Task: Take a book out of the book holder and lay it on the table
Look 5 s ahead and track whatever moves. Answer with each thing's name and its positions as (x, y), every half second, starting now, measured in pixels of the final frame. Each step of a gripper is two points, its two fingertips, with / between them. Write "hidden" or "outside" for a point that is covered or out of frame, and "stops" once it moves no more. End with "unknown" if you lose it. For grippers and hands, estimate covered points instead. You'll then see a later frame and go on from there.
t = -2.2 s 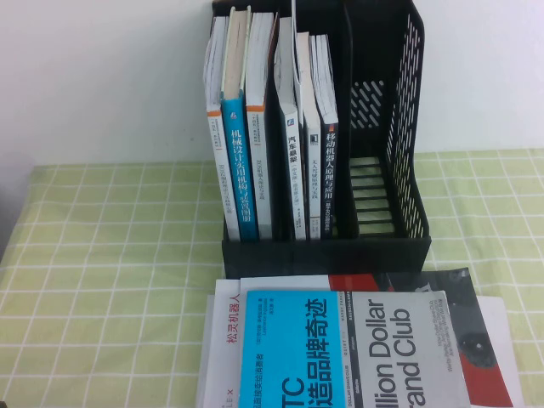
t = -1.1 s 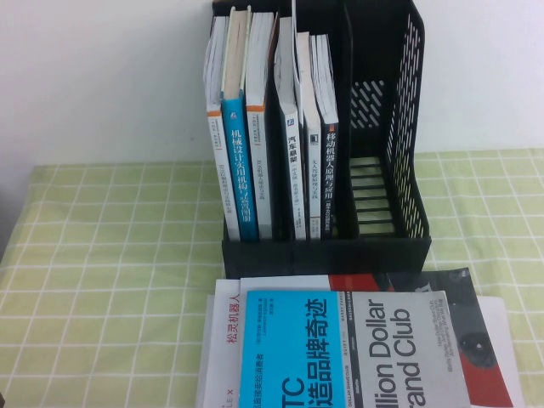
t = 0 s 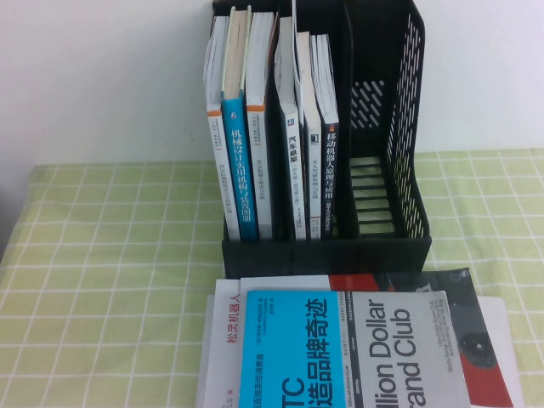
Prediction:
dark robotics textbook: (327, 136) (327, 136) (327, 136) (327, 136) (327, 136) (327, 136) (332, 136) (338, 135) (340, 111) (339, 72) (311, 77)
white book with bold black title: (291, 129) (291, 129) (291, 129) (291, 129) (291, 129) (290, 129) (286, 130) (281, 130) (279, 130) (280, 130) (285, 129)
white book with thin grey title: (311, 136) (311, 136) (311, 136) (311, 136) (311, 136) (311, 136) (307, 136) (302, 136) (299, 136) (299, 136) (305, 135)
left gripper: outside outside (80, 224)/(76, 262) (172, 158)/(154, 187) (305, 88)/(296, 130) (329, 101)/(334, 140) (324, 105)/(333, 141) (320, 102)/(329, 136) (311, 95)/(322, 128) (299, 87)/(314, 118) outside
right gripper: outside outside outside outside (531, 263)/(542, 294) (488, 179)/(522, 242) (429, 159)/(449, 215) (369, 161)/(365, 196) (350, 126)/(337, 152) (359, 67)/(345, 92) outside

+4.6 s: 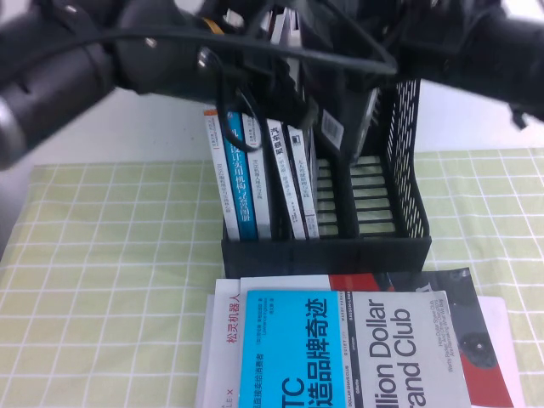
dark robotics textbook: (339, 64) (304, 81) (329, 187) (353, 293) (344, 321) (342, 333) (342, 338) stops
left gripper: (297, 85)/(312, 116) outside outside outside outside (26, 342)/(29, 359) (61, 347)/(64, 364) (83, 351)/(87, 367) (80, 352)/(84, 368) (39, 376)/(45, 390) outside
right gripper: (361, 55)/(347, 80) outside outside (340, 361)/(340, 374) (327, 374)/(327, 387) (386, 300)/(391, 316) outside (526, 382)/(524, 394) (526, 382)/(524, 394) (526, 382)/(524, 394) outside

